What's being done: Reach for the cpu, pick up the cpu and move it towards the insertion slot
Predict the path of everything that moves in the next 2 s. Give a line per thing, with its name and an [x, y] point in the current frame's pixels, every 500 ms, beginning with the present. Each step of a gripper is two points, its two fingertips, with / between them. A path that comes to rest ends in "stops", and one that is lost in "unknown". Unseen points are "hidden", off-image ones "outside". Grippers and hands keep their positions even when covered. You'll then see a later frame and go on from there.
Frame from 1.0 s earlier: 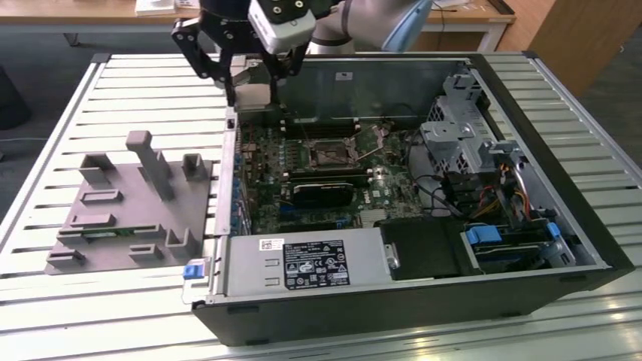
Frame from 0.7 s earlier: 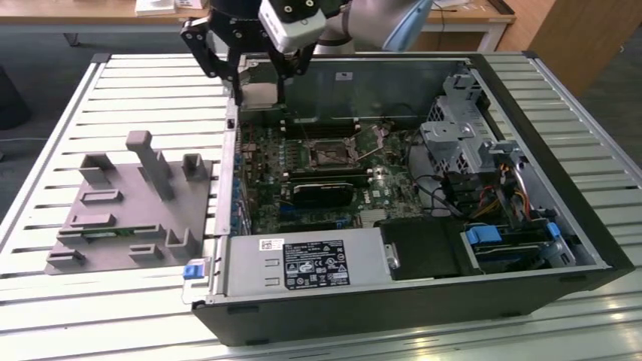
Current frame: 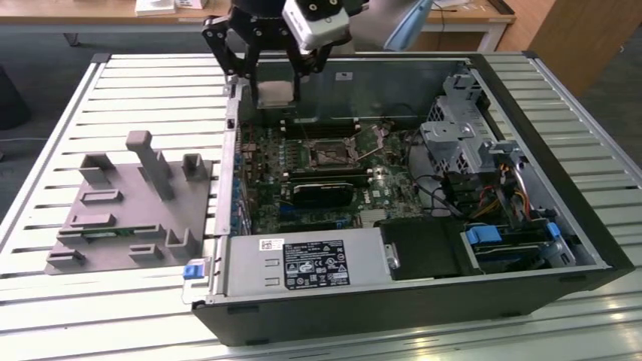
silver square CPU: [276, 93] [286, 92] [297, 91] [308, 91] [315, 90]
gripper: [298, 97]/[264, 99] [308, 96]/[274, 97] [319, 95]/[285, 96] [329, 94]/[296, 95] [339, 94]/[306, 95]

